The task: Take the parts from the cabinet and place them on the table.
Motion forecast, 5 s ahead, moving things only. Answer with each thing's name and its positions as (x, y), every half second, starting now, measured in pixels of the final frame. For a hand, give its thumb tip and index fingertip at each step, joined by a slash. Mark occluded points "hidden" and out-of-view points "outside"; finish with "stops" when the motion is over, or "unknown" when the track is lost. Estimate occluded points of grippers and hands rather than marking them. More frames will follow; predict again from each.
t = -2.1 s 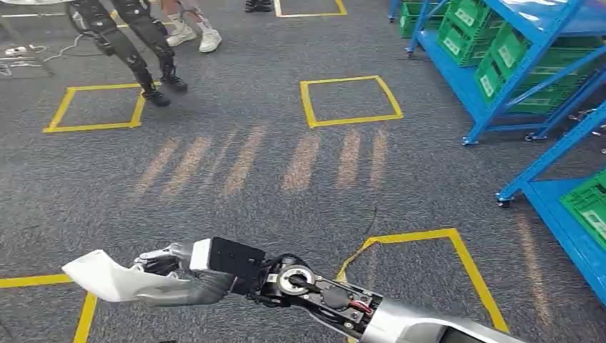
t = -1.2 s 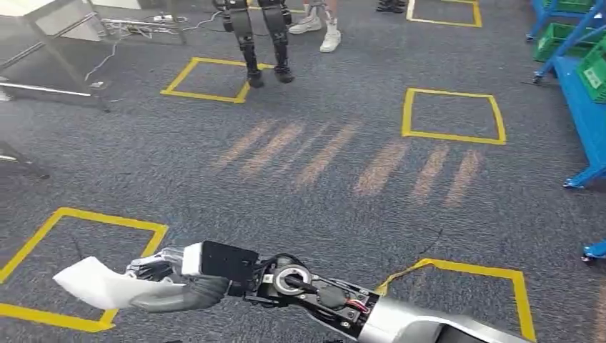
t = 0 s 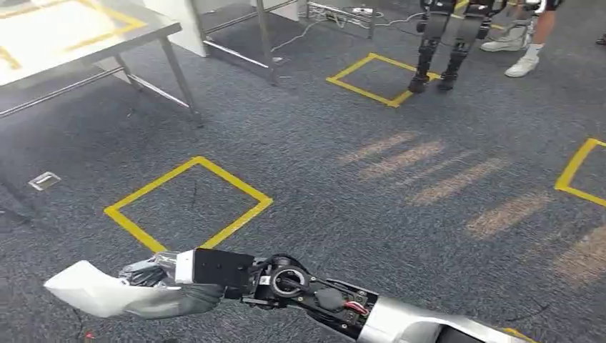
white curved plastic part: (102, 291) (91, 297) (84, 297) (89, 297) (100, 296) (112, 291) (117, 289) (121, 288) (120, 289) (117, 292) (114, 295)
right robot hand: (125, 308)/(121, 279) (116, 316)/(113, 285) (111, 317)/(107, 285) (115, 315)/(111, 285) (123, 312)/(119, 283) (131, 307)/(128, 279) (135, 304)/(133, 277) (138, 302)/(137, 275) (138, 303)/(136, 276) (135, 306)/(133, 279) (133, 309)/(130, 282)

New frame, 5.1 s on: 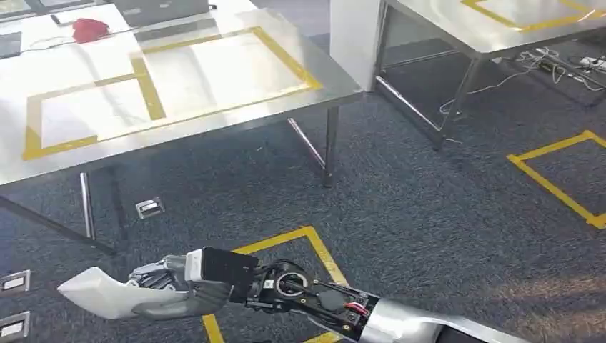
white curved plastic part: (114, 296) (110, 295) (108, 294) (106, 293) (104, 292) (109, 277) (161, 198) (231, 134) (266, 127) (276, 133) (277, 136)
right robot hand: (133, 310)/(130, 282) (129, 310)/(126, 283) (127, 310)/(123, 283) (126, 309)/(123, 281) (125, 308)/(123, 280) (129, 294)/(129, 266) (163, 222)/(169, 198) (207, 165)/(215, 146) (231, 160)/(237, 141) (240, 168)/(245, 149) (243, 169)/(248, 151)

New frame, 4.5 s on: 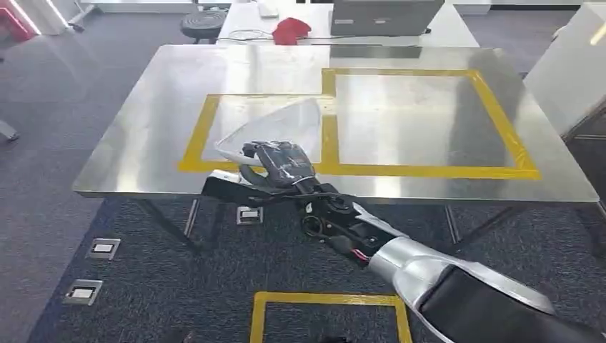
white curved plastic part: (276, 133) (277, 136) (277, 133) (277, 137) (276, 143) (278, 156) (263, 173) stops
right robot hand: (240, 168)/(245, 149) (243, 169)/(248, 151) (243, 165)/(248, 147) (242, 171)/(245, 153) (241, 179)/(240, 162) (244, 195)/(241, 178) (247, 209)/(235, 183) (248, 217)/(226, 175) (246, 221)/(221, 175) (188, 177)/(197, 106) (183, 159)/(205, 74)

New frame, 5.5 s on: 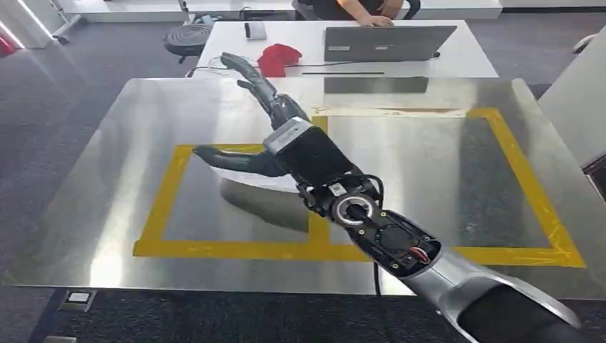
white curved plastic part: (267, 171) (266, 173) (272, 179) (255, 178) (238, 176) (216, 168) (193, 158) (166, 157) (137, 164) (104, 176) (70, 190)
right robot hand: (193, 150)/(222, 57) (301, 186)/(299, 121) (348, 194)/(316, 128) (361, 199)/(329, 129) (373, 203)/(341, 130) (386, 203)/(354, 127) (399, 203)/(368, 124) (418, 201)/(383, 121) (441, 197)/(401, 119) (467, 203)/(433, 133) (494, 211)/(469, 151)

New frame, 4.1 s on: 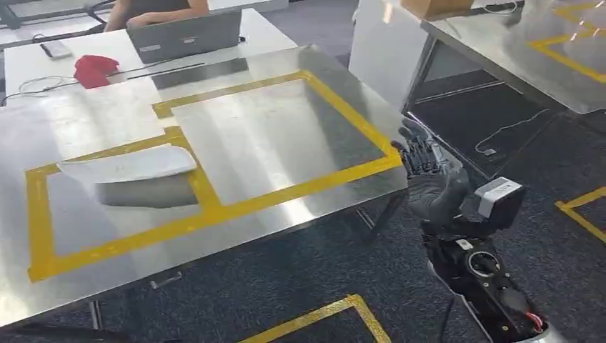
white curved plastic part: (131, 165) (97, 179) (63, 193) (33, 207) (19, 219) hidden hidden hidden hidden hidden hidden
right robot hand: (445, 196)/(404, 118) (472, 205)/(441, 136) (500, 213)/(477, 154) (523, 224)/(507, 176) (528, 244)/(516, 211) outside outside outside outside outside outside

